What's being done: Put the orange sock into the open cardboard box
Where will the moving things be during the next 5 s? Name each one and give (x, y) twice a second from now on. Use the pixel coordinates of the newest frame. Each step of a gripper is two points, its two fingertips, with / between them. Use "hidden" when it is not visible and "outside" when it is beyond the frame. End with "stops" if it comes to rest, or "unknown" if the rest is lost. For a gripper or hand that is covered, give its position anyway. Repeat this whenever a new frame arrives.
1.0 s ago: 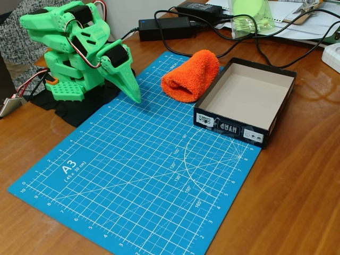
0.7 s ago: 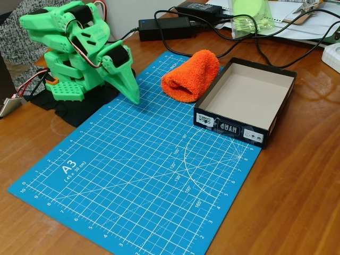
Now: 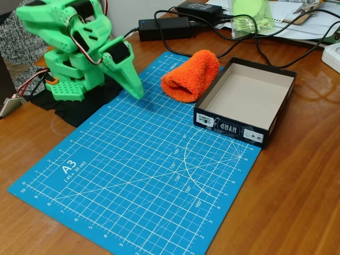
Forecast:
orange sock: (191, 76) (191, 76) (191, 76) (192, 78) (198, 72) (208, 62) (218, 51) (231, 90) (234, 100) stops
gripper: (139, 101)/(141, 100) (165, 64)/(173, 63) (173, 59)/(189, 58) (180, 72)/(192, 70) (188, 82)/(188, 82) (199, 42)/(199, 42) (222, 20)/(222, 20) (221, 34)/(228, 10) (185, 65)/(194, 56) (143, 92)/(143, 92) (139, 96)/(139, 96)

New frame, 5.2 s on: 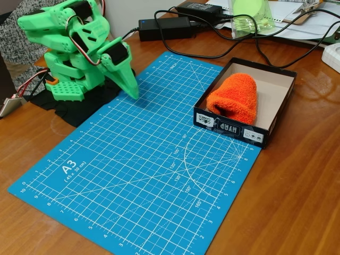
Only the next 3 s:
gripper: (138, 97)/(138, 97) (137, 98)/(137, 98) (138, 97)/(138, 97) (145, 90)/(145, 90) (139, 99)/(140, 98) (141, 98)/(143, 97) (139, 100)/(139, 100)

